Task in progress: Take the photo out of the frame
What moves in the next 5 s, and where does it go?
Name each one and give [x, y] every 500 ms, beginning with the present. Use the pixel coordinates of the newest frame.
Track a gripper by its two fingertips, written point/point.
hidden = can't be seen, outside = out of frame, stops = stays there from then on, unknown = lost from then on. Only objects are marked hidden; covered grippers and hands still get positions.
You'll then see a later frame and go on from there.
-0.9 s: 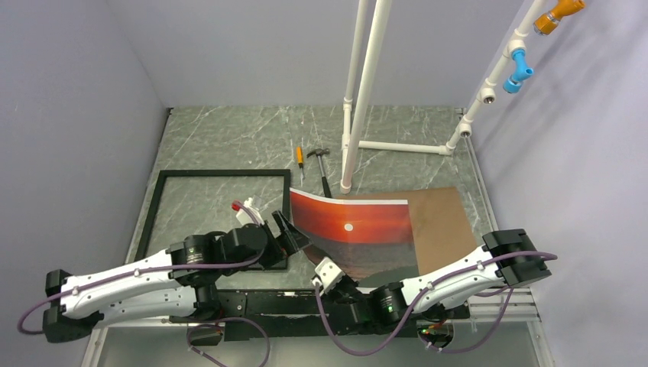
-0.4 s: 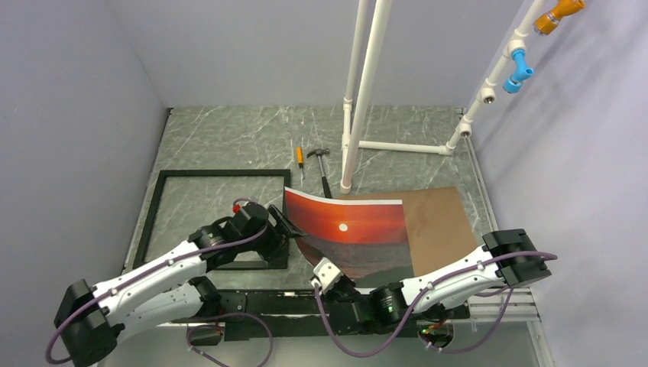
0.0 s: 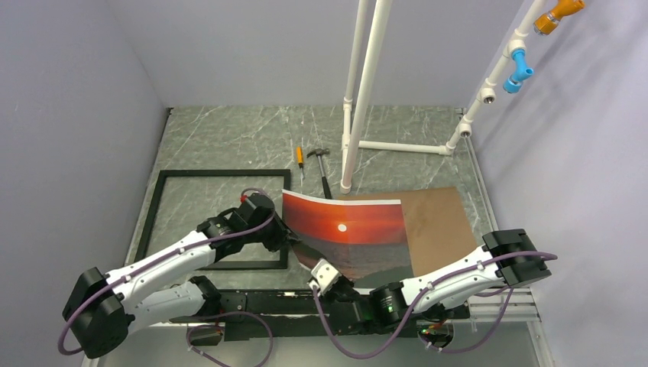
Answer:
sunset photo print: [348, 239] [314, 227] [283, 216] [322, 204] [359, 205] [386, 229] [402, 237] [408, 236] stops
robot's left gripper: [299, 238]/[299, 238] [274, 218]/[274, 218] [271, 199]/[271, 199] [314, 176]/[314, 176] [347, 177]/[347, 177] [353, 213]/[353, 213] [364, 234]/[364, 234] [369, 235]/[369, 235] [347, 248]/[365, 239] [294, 230]/[324, 225] [229, 185]/[261, 188]
robot's right gripper: [315, 274]/[318, 270] [302, 269]/[328, 243] [337, 205]/[370, 195] [384, 174]/[418, 171] [399, 171]/[434, 171] [394, 177]/[428, 175] [388, 183]/[423, 181] [387, 188]/[421, 186] [384, 193]/[417, 190] [377, 195]/[413, 194] [408, 171]/[440, 181]

